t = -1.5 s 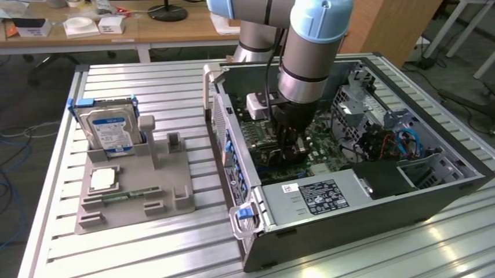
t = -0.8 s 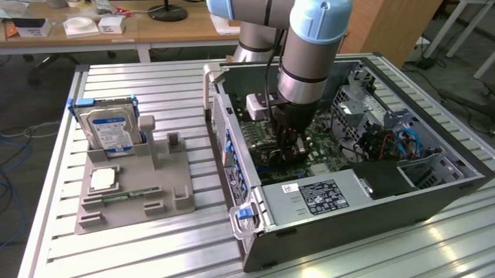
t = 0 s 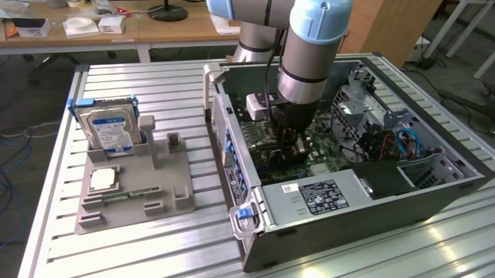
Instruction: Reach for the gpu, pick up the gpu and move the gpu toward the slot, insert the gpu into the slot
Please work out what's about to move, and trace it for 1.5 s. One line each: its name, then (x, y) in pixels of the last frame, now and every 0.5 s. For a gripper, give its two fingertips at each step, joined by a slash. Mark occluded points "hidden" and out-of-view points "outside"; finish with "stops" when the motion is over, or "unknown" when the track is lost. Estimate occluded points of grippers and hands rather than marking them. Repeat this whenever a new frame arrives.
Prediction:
gripper: (279, 157)/(282, 162) (279, 154)/(283, 162) (280, 151)/(284, 159) (282, 147)/(286, 155)

